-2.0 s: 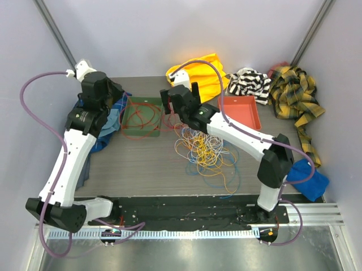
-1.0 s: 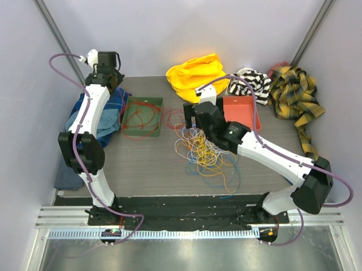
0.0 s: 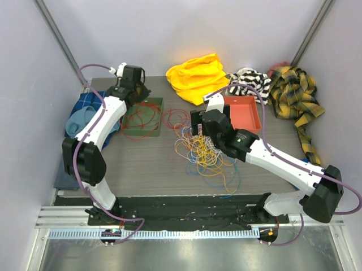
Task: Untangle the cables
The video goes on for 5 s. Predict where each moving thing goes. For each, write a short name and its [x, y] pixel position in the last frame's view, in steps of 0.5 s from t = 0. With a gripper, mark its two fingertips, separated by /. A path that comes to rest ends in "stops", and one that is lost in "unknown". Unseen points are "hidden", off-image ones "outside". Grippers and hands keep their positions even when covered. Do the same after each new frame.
robot's left gripper: [146, 94]/[146, 94] [149, 85]/[149, 84] [143, 93]/[143, 93] [130, 105]/[142, 96] [114, 95]/[130, 82] [161, 126]/[171, 122] [173, 135]/[182, 130] [158, 145]/[175, 137] [156, 157]/[173, 150] [157, 159]/[174, 152] [157, 160]/[174, 153]
robot's right gripper: [195, 122]/[216, 118] [196, 123]/[218, 119] [198, 126]/[219, 122] [198, 126]/[220, 123] [198, 126]/[219, 123] [204, 134]/[225, 132] [207, 137]/[228, 135] [226, 143]/[236, 145] [228, 155]/[234, 157] [231, 159]/[237, 161] [235, 159]/[238, 160]

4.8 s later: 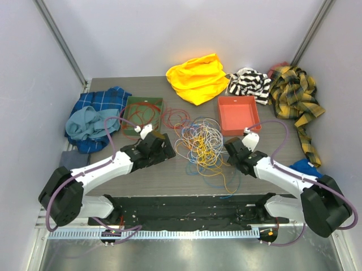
blue cable: [222, 156] [222, 156] [222, 156] [222, 156] [222, 155] [227, 141] [240, 98] [257, 66] [231, 90] [229, 93] [228, 93]
robot's left gripper: [157, 160]/[174, 153] [157, 160]/[174, 153] [158, 162]/[175, 155] [159, 162]/[176, 155] [159, 162]/[176, 155] [159, 161]/[176, 155] [158, 161]/[174, 154] [158, 161]/[174, 154] [175, 151]/[191, 148] [195, 141]/[209, 141] [214, 143]/[227, 144]
robot's right gripper: [233, 158]/[238, 161] [237, 157]/[237, 157] [233, 152]/[240, 154] [233, 154]/[241, 157] [238, 153]/[239, 153] [231, 111]/[231, 111] [250, 50]/[250, 50] [281, 14]/[281, 14] [227, 58]/[227, 58] [229, 62]/[229, 62] [226, 65]/[226, 65]

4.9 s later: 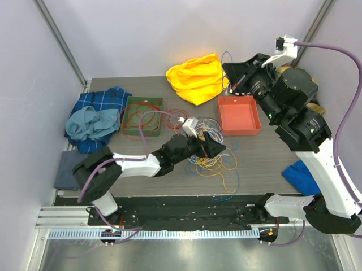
blue cable: [227, 93] [228, 94] [220, 89] [204, 89] [198, 85] [195, 82] [193, 80] [192, 81] [195, 86] [204, 94] [210, 97]
robot's left gripper: [211, 144]/[224, 146] [221, 136]/[222, 136] [209, 85]/[209, 85] [198, 67]/[199, 67] [184, 51]/[184, 51] [188, 49]/[188, 49] [189, 50]/[190, 50] [187, 52]/[188, 52] [183, 57]/[184, 57] [198, 65]/[198, 65] [217, 73]/[217, 73]
robot's right gripper: [226, 64]/[226, 64] [228, 67]/[228, 67] [240, 92]/[240, 92] [228, 116]/[228, 116] [229, 124]/[250, 126] [209, 121]/[229, 119] [205, 127]/[223, 125] [216, 129]/[221, 128] [220, 116]/[220, 116] [207, 111]/[208, 111] [197, 111]/[205, 109]

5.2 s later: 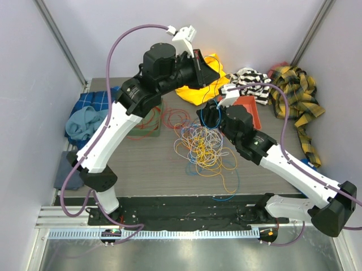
blue cable: [212, 98] [208, 96] [207, 95] [212, 96] [223, 97] [226, 94] [235, 97] [238, 104] [238, 110] [237, 114] [235, 117]
robot's left gripper: [218, 74]/[219, 74] [205, 66]/[206, 66] [209, 69]/[209, 69] [209, 74]/[210, 74] [181, 98]/[204, 99] [156, 124]/[177, 123] [153, 147]/[173, 145] [155, 153]/[174, 150] [158, 155]/[178, 153] [159, 156]/[179, 154] [161, 157]/[181, 155]
robot's right gripper: [198, 111]/[206, 109] [201, 112]/[209, 111] [200, 114]/[208, 112] [205, 113]/[205, 113] [224, 92]/[224, 92] [235, 75]/[235, 75] [248, 76]/[248, 76] [242, 94]/[242, 94] [253, 102]/[253, 102] [248, 105]/[261, 110] [252, 114]/[265, 118]

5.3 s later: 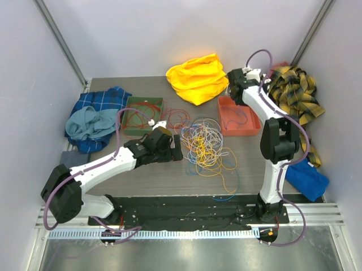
robot's left gripper: [163, 158]/[182, 156] [163, 157]/[182, 155] [161, 161]/[179, 157] [165, 161]/[181, 158] [184, 170]/[191, 169] [191, 171]/[193, 171] [180, 169]/[180, 169] [168, 149]/[188, 149] [175, 173]/[192, 182] [186, 174]/[198, 184] [190, 171]/[197, 176]
robot's right gripper: [254, 105]/[268, 106] [260, 109]/[274, 110] [229, 140]/[240, 142] [214, 163]/[224, 164] [214, 159]/[223, 161] [218, 158]/[227, 160] [221, 159]/[230, 160] [218, 159]/[227, 160] [219, 160]/[228, 161] stops

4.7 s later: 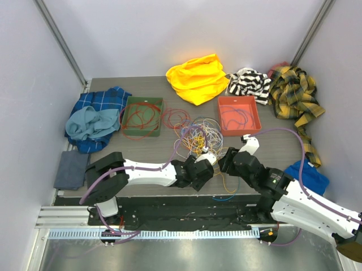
blue cable: hidden hidden [187, 152] [176, 118] [182, 118] [197, 119] [216, 117] [227, 114] [232, 117] stops
robot's left gripper: [188, 172]/[199, 181] [194, 173]/[195, 174] [182, 139]/[183, 139] [174, 105]/[175, 105] [182, 102]/[182, 102] [197, 98]/[198, 99] [224, 97]/[224, 97] [236, 83]/[237, 83] [238, 99]/[240, 100] [218, 101]/[238, 106] [195, 158]/[215, 164]
robot's right gripper: [219, 161]/[229, 162] [220, 161]/[230, 162] [218, 160]/[228, 161] [200, 148]/[211, 147] [196, 135]/[209, 132] [231, 128]/[242, 129] [250, 131]/[262, 135] [263, 131]/[274, 136] [266, 134]/[278, 139] [264, 134]/[276, 140] [246, 138]/[259, 142]

